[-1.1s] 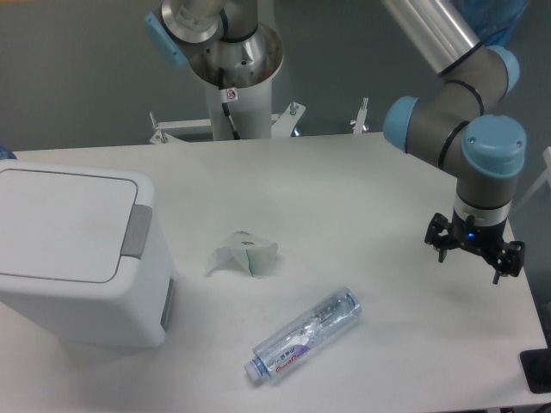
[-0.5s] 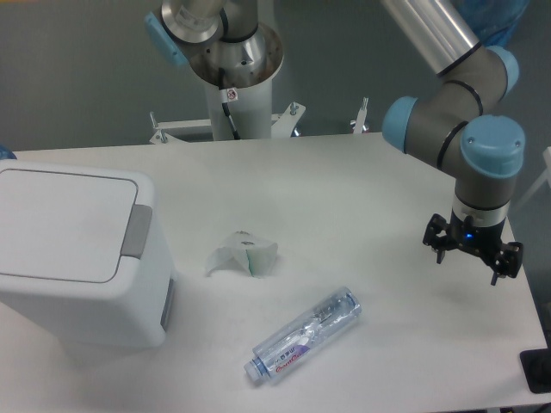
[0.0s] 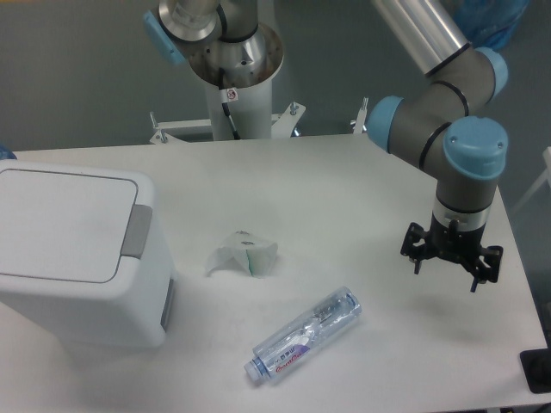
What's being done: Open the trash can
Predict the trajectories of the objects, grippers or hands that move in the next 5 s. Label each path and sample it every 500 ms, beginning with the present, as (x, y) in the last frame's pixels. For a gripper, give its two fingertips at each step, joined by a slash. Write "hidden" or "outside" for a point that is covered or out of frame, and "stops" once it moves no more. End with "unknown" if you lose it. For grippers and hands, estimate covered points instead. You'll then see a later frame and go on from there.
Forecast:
gripper: (471, 288)/(419, 272) (433, 295)/(376, 280) (352, 301)/(292, 283) (294, 279)/(230, 266) (237, 244)/(173, 227) (218, 258)/(155, 238) (214, 257)/(152, 237) (206, 257)/(145, 237) (207, 256)/(146, 237) (213, 259)/(151, 239) (278, 266)/(215, 248)

